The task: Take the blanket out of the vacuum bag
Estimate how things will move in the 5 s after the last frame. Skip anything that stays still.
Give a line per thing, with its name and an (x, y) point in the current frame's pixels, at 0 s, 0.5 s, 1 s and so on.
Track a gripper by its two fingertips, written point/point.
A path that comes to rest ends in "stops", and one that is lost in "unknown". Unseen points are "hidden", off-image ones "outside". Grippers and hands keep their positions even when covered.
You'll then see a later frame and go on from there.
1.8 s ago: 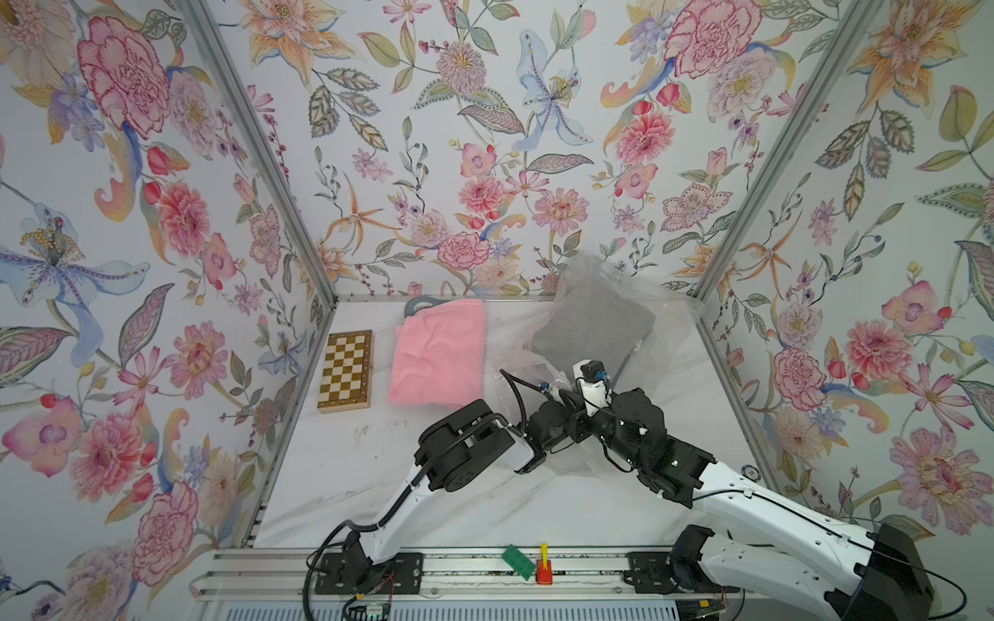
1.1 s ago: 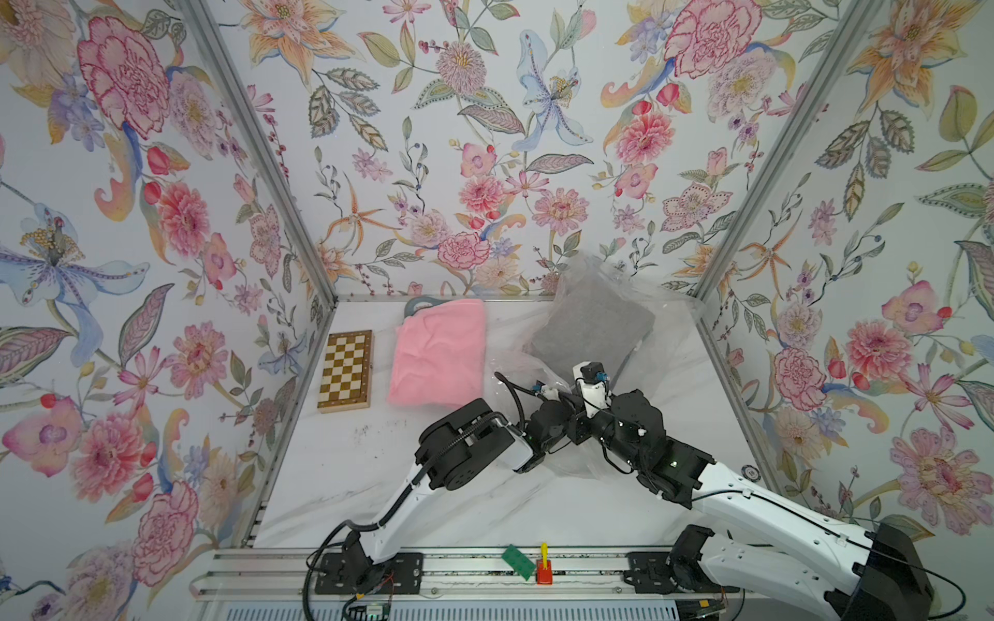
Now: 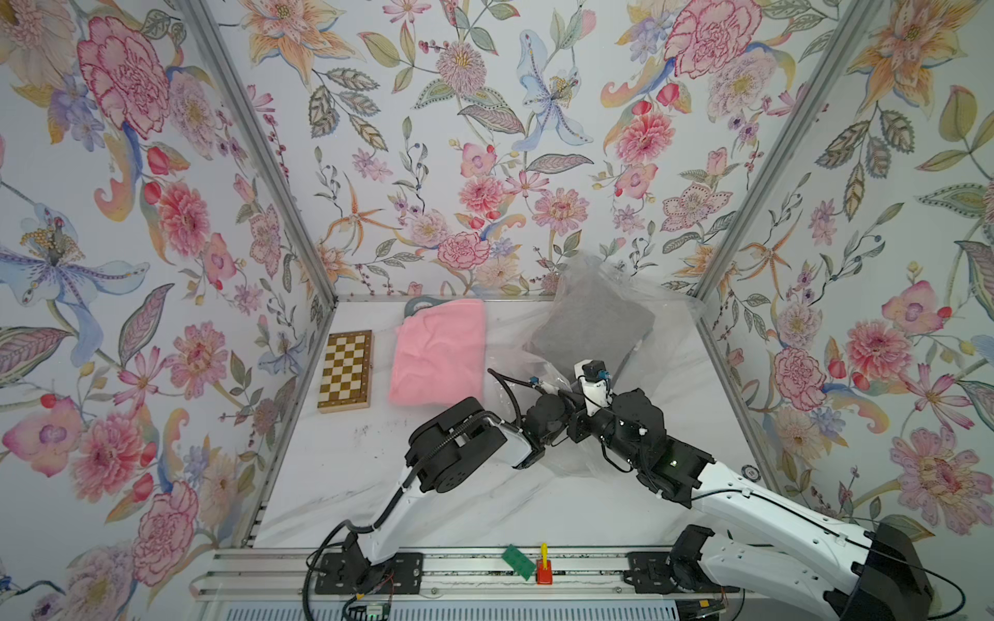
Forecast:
grey folded blanket: (592, 329) (590, 328) (590, 326) (589, 326) (577, 342) (557, 382) (554, 395) stops
left gripper: (576, 385)/(586, 394) (581, 385)/(587, 393) (581, 387)/(586, 393) (579, 377)/(582, 383) (586, 390)/(588, 396) (572, 413)/(574, 418) (566, 411)/(569, 416) (568, 400)/(571, 404) (570, 387)/(574, 392) stops
right gripper: (562, 393)/(565, 397) (565, 393)/(568, 397) (570, 388)/(573, 393) (578, 374)/(581, 379) (580, 368)/(583, 372) (581, 366)/(584, 371) (587, 364)/(590, 369) (592, 362)/(595, 367) stops

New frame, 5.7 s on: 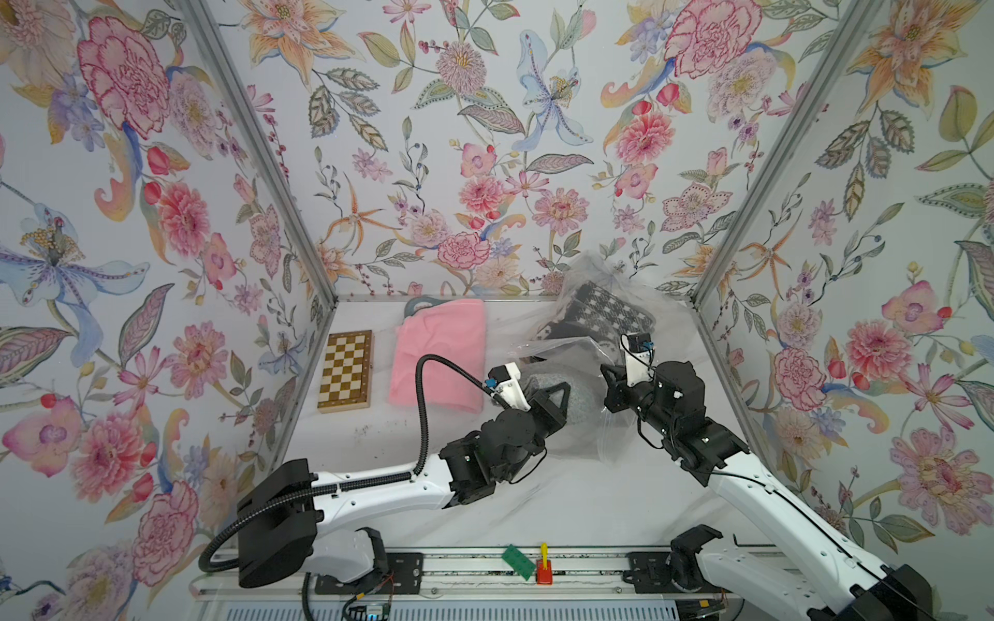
grey folded blanket: (558, 397) (541, 396) (467, 369) (432, 338) (422, 304) (426, 289) (430, 273) (432, 274) (435, 295) (437, 317) (438, 327)
left gripper: (565, 382)/(570, 387) (521, 361)/(527, 366) (457, 337)/(463, 340) (419, 299)/(425, 302) (410, 264)/(416, 269) (416, 246)/(421, 252) (422, 229)/(427, 235) (426, 233)/(431, 239) (429, 267)/(433, 273) (436, 302)/(441, 308) (444, 319)/(449, 324)
right gripper: (601, 365)/(604, 369) (593, 373)/(596, 377) (587, 388)/(590, 393) (587, 393)/(590, 398) (586, 394)/(589, 399) (581, 392)/(584, 397) (576, 390)/(580, 395) stops

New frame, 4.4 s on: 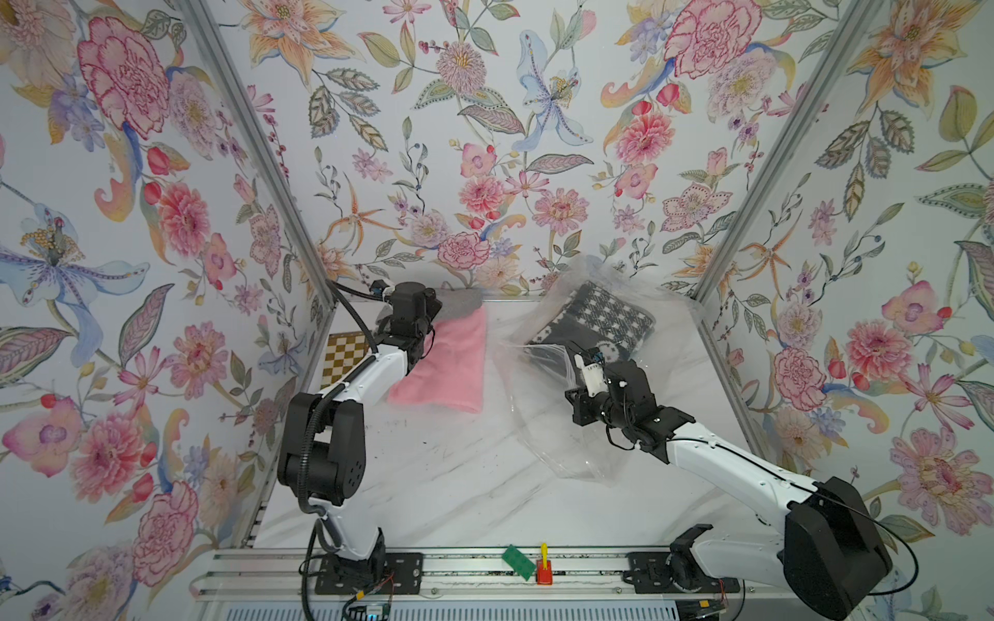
grey folded blanket: (436, 315) (438, 325) (440, 332) (444, 326) (441, 337) (441, 342) (441, 345) (441, 345) (441, 345) (444, 342) (444, 335)
left gripper: (435, 298)/(440, 304) (443, 316)/(447, 321) (461, 332)/(466, 337) (474, 314)/(477, 320) (494, 332)/(497, 338) (491, 350)/(494, 356) (469, 387)/(474, 394) (447, 371)/(453, 380) (452, 366)/(457, 374) (453, 359)/(458, 365) (452, 338)/(457, 344)
right gripper: (565, 390)/(568, 394) (571, 394)/(574, 399) (575, 396)/(578, 401) (581, 401)/(584, 405) (582, 404)/(586, 408) (580, 405)/(583, 409) stops

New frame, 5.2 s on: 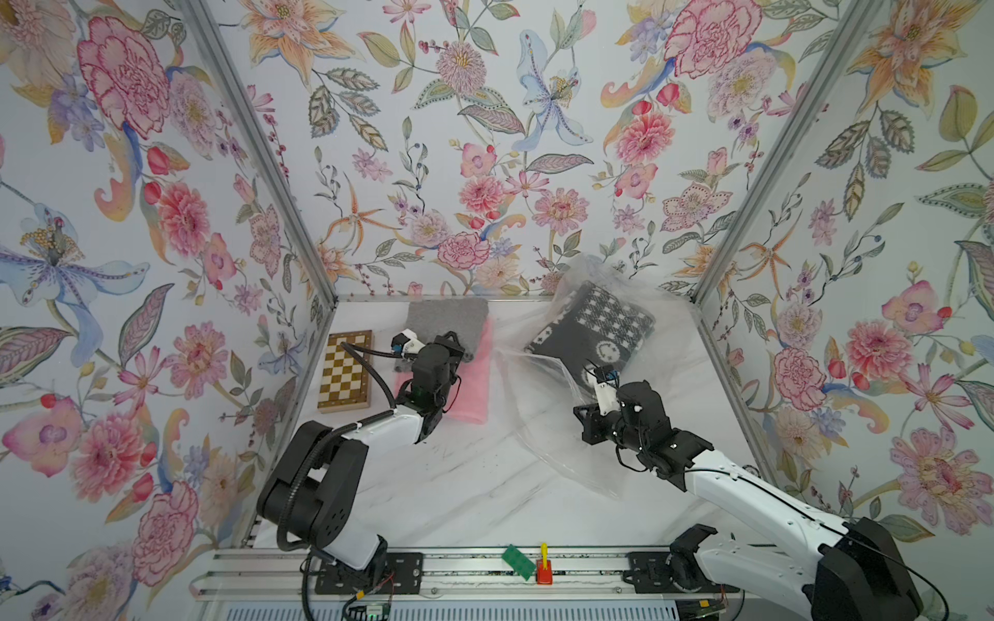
grey folded blanket: (444, 332) (448, 349) (449, 354) (449, 355) (449, 356) (449, 357) (448, 358) (448, 357) (449, 357) (448, 356) (445, 350)
left gripper: (452, 331)/(457, 335) (467, 365)/(471, 372) (467, 368)/(469, 389) (465, 352)/(467, 377) (463, 333)/(466, 358) (461, 313)/(464, 338) (448, 291)/(456, 311) (443, 304)/(450, 321) (442, 312)/(449, 332) (456, 329)/(461, 350) (460, 328)/(463, 346)

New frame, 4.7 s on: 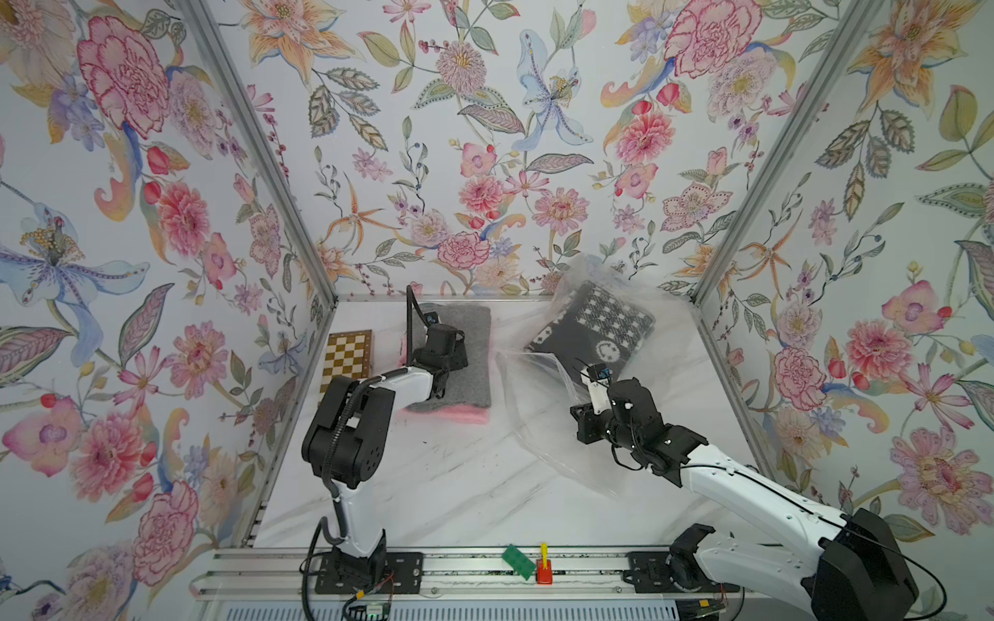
left gripper: (461, 334)/(464, 352) (459, 322)/(462, 339) (444, 320)/(451, 341) (457, 346)/(463, 370) (508, 385)/(508, 414) (553, 409)/(550, 440) (577, 402)/(580, 425) (580, 394)/(589, 412) (581, 390)/(590, 406) stops
right gripper: (570, 407)/(573, 411) (569, 405)/(572, 410) (568, 405)/(572, 410) (567, 401)/(570, 406) (565, 385)/(568, 390) (563, 373)/(566, 377) (560, 380)/(563, 385) (560, 386)/(563, 390) (566, 392)/(569, 396) stops

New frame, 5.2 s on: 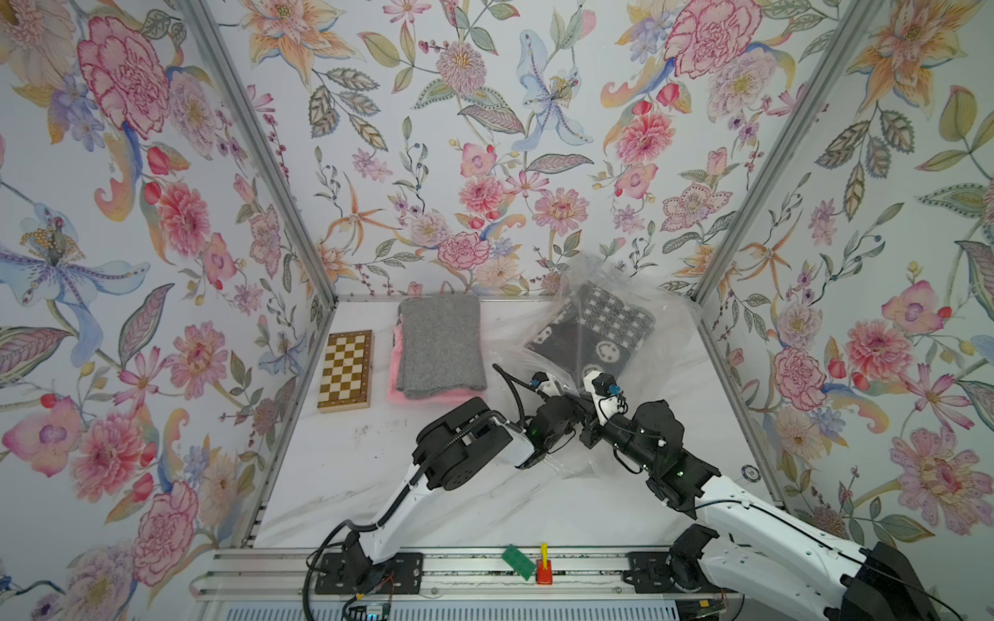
black and white patterned blanket: (590, 331) (591, 331) (592, 331) (592, 330) (593, 328) (593, 328) (592, 329) (580, 350) (562, 383) (561, 391) (561, 394)
left gripper: (581, 388)/(590, 402) (581, 387)/(590, 401) (581, 385)/(590, 397) (583, 383)/(591, 393) (586, 382)/(591, 389) (586, 381)/(591, 387) (579, 377)/(583, 383) (576, 387)/(580, 393) (576, 418)/(579, 423) (563, 422)/(568, 426) (561, 424)/(565, 428)
right gripper: (565, 394)/(568, 399) (566, 393)/(569, 398) (567, 391)/(570, 396) (569, 390)/(572, 395) (570, 389)/(573, 394) (572, 388)/(575, 393) (572, 383)/(575, 387) (576, 371)/(579, 376) stops

